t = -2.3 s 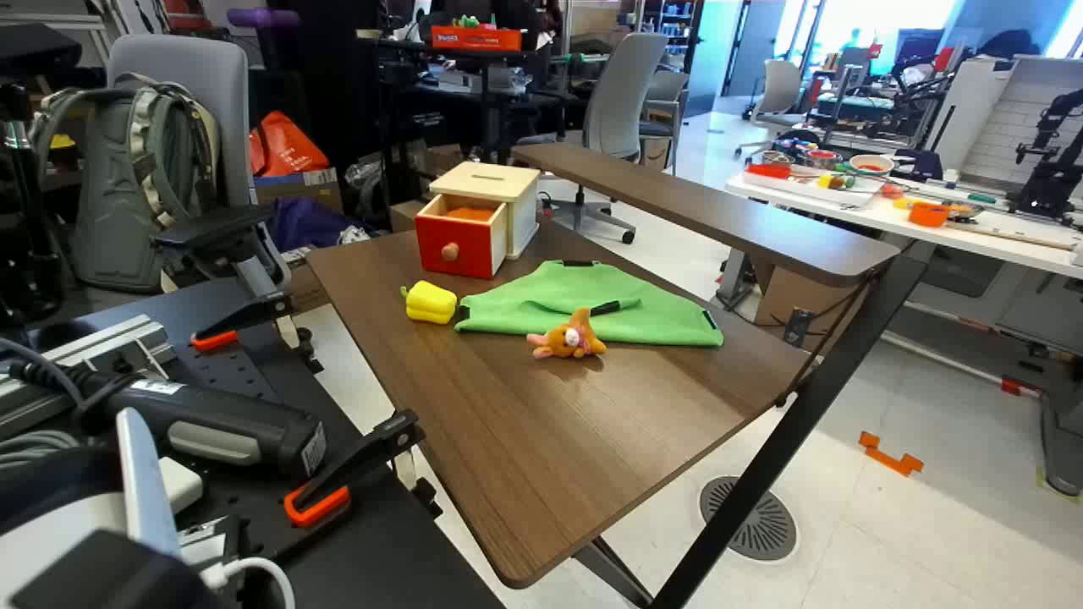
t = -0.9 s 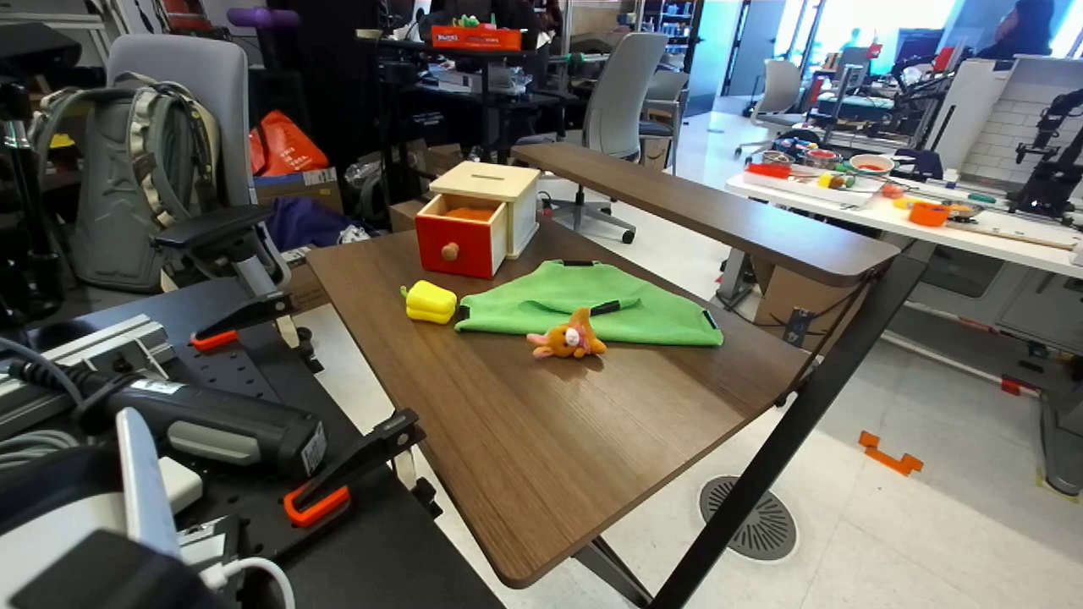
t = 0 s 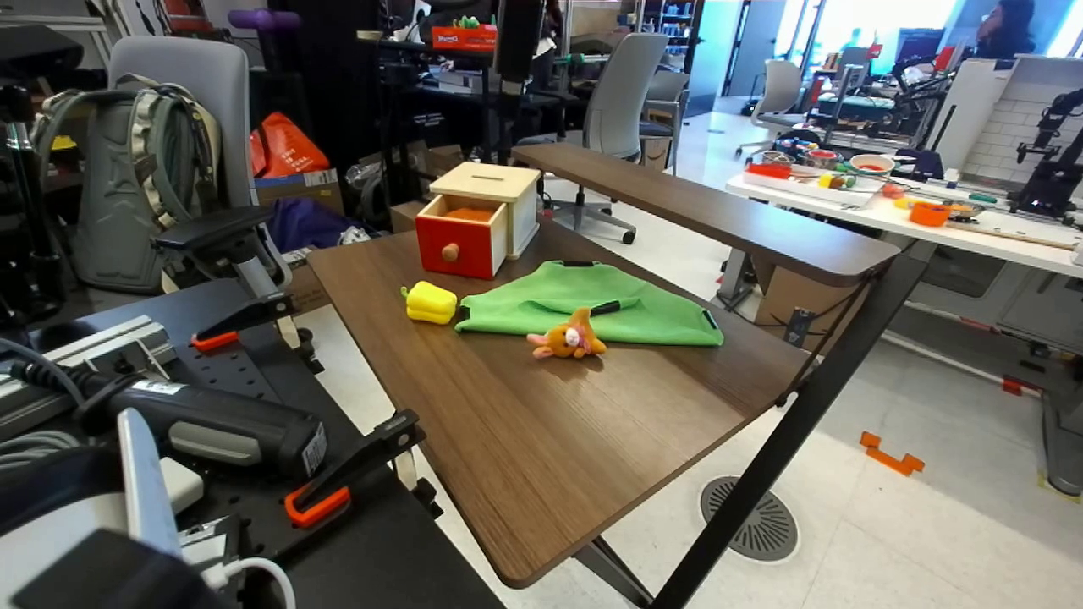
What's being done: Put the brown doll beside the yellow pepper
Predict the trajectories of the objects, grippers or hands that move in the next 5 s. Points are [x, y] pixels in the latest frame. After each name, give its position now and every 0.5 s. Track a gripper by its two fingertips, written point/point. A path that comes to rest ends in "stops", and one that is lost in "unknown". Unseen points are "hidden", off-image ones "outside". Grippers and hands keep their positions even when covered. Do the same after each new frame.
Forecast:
gripper: [509, 115]/[515, 83] [511, 106]/[517, 75] [545, 203]/[552, 173] [567, 293]/[574, 257] [583, 342]/[590, 304] [591, 340]/[594, 322] [603, 316]/[603, 315] [580, 316]/[583, 298] [570, 326]/[577, 283] [568, 328]/[575, 292] [577, 333]/[579, 322]

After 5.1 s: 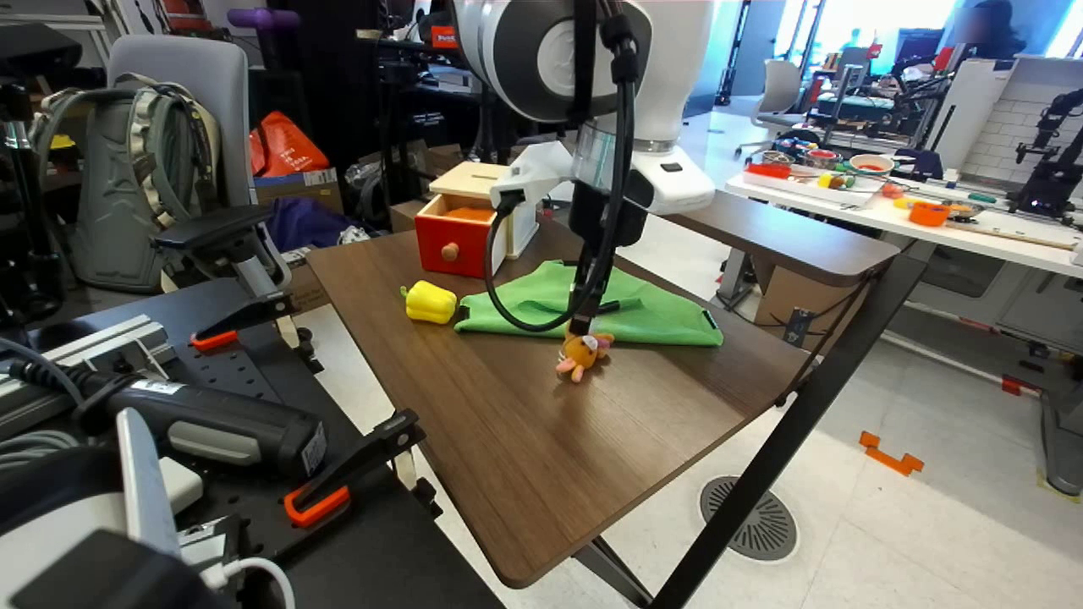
brown plush doll: [582, 352] [577, 348] [541, 319] [478, 268] [432, 234] [402, 224] [386, 237] [392, 261] [396, 276] stops
gripper: [578, 333]/[580, 326] [577, 329]/[577, 326] [539, 300]/[539, 297] [477, 247]/[477, 244] [420, 211]/[420, 209] [391, 202]/[390, 201] [378, 223]/[377, 222] [385, 247]/[383, 247] [397, 266]/[392, 263] [405, 260]/[388, 253] [389, 222]/[368, 214]

